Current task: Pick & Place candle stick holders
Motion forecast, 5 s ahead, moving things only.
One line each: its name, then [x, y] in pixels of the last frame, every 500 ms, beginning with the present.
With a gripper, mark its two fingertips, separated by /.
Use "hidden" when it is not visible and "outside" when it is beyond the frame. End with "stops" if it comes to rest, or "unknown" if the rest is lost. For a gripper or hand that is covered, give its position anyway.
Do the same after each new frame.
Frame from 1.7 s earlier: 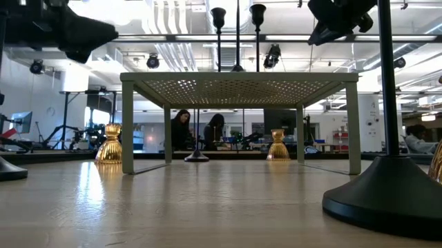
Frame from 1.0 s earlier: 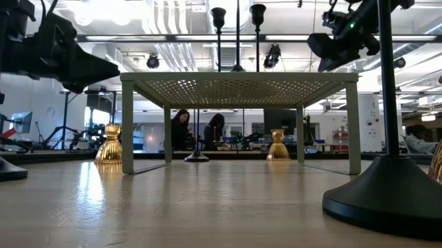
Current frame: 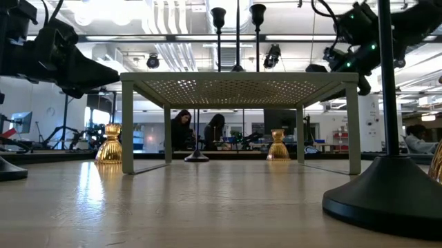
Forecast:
gold ribbed candle holder: [278, 145] [278, 145] [278, 145] [278, 145] [277, 145] [276, 145] [275, 145] [275, 145] [275, 145] [278, 132] hidden
robot's right gripper: [312, 99]/[319, 100] [307, 110]/[312, 112] [287, 131]/[294, 131] [286, 134]/[296, 135] [277, 137]/[284, 138] [269, 141]/[276, 143] [268, 137]/[273, 139] [268, 137]/[273, 138] [269, 137]/[273, 138] [271, 123]/[275, 125] [277, 83]/[277, 85]

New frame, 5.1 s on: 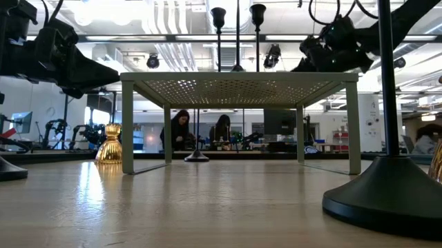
gold ribbed candle holder: hidden [274, 65] [261, 66] [251, 69] [247, 68] [245, 69] [242, 74] stops
robot's right gripper: [277, 79]/[277, 82] [272, 59]/[269, 63] [260, 57]/[255, 62] [248, 63]/[243, 67] [246, 59]/[240, 63] [245, 59]/[238, 62] [240, 66]/[234, 69] [239, 66]/[232, 71] [240, 64]/[232, 71] [240, 62]/[230, 70] [245, 52]/[235, 62]

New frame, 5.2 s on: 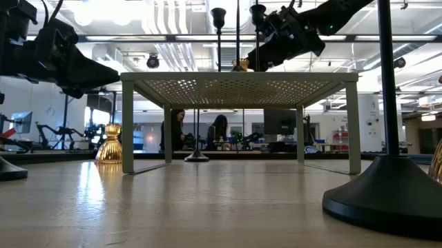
robot's right gripper: [249, 54]/[239, 62] [274, 50]/[267, 59] [318, 36]/[313, 49] [353, 27]/[347, 42] [407, 24]/[399, 37] outside outside outside outside outside outside/[441, 141]

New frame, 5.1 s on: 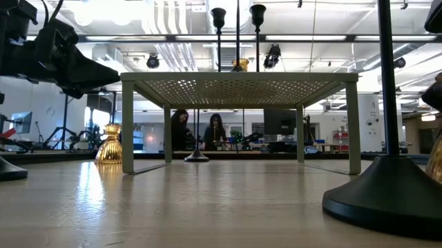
gold ribbed candle holder: [441, 134] [439, 130] [434, 92] [428, 54] [370, 41] [336, 43] [311, 48] [294, 54] [286, 53] [281, 54] [282, 55]
robot's right gripper: outside/[440, 140] outside/[412, 149] [408, 120]/[396, 128] [421, 55]/[408, 72] [350, 33]/[347, 44] [327, 7]/[325, 19] [298, 47]/[300, 52] [281, 49]/[284, 54] [275, 51]/[278, 55] [269, 52]/[272, 56] [269, 51]/[274, 57]

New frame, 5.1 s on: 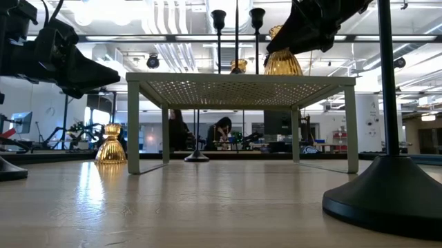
black slender candlestick holder: [390, 117] [390, 117] [390, 117] [390, 117] [390, 117] [390, 117] [390, 117] [404, 95] [426, 59] [380, 8] [342, 20]
robot's right gripper: [269, 51]/[274, 57] [269, 49]/[275, 57] [308, 32]/[307, 51] outside outside/[402, 15] outside outside outside outside outside outside

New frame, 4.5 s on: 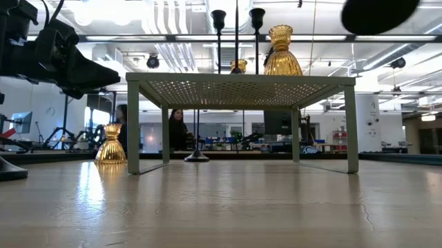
black slender candlestick holder: [380, 8] [342, 20] [315, 27] [295, 32] [287, 37] [282, 41] stops
robot's right gripper: outside outside outside [289, 5]/[289, 5] [279, 23]/[279, 23] [277, 26]/[277, 26] [276, 30]/[276, 30] [281, 28]/[281, 28] [280, 29]/[280, 30] [280, 28]/[281, 35] [304, 22]/[304, 33]

